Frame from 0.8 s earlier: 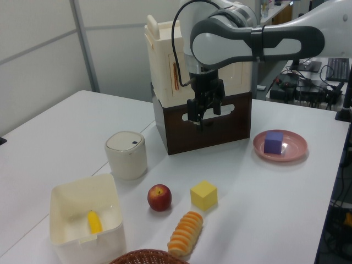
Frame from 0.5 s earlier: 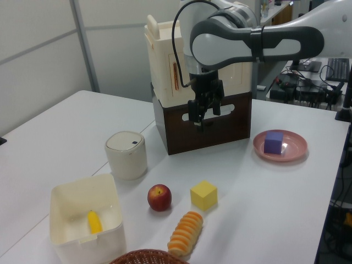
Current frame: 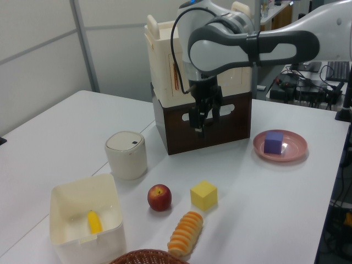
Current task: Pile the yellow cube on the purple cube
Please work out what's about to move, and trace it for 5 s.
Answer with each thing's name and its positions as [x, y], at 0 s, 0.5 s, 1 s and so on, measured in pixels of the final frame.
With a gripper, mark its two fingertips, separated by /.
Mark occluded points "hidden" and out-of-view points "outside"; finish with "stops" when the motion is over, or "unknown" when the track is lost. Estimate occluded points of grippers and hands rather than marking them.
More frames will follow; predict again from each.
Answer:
yellow cube: [204, 195] [204, 195] [204, 195] [204, 195] [205, 194] [223, 167] [254, 141] [268, 131] [272, 127] stops
gripper: [216, 122]/[202, 137] [209, 143]/[197, 158] [210, 170]/[197, 186] [210, 184]/[194, 199] [208, 188]/[198, 199] [227, 161]/[219, 170] [261, 131]/[257, 139] [273, 124]/[270, 131] [275, 119]/[273, 127] [277, 115]/[273, 126] [276, 107]/[272, 120]

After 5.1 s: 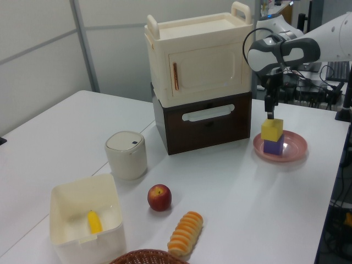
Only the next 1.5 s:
gripper: [275, 105]/[271, 118] [267, 102]/[263, 114] [234, 111]/[223, 126] [214, 121]/[199, 137]

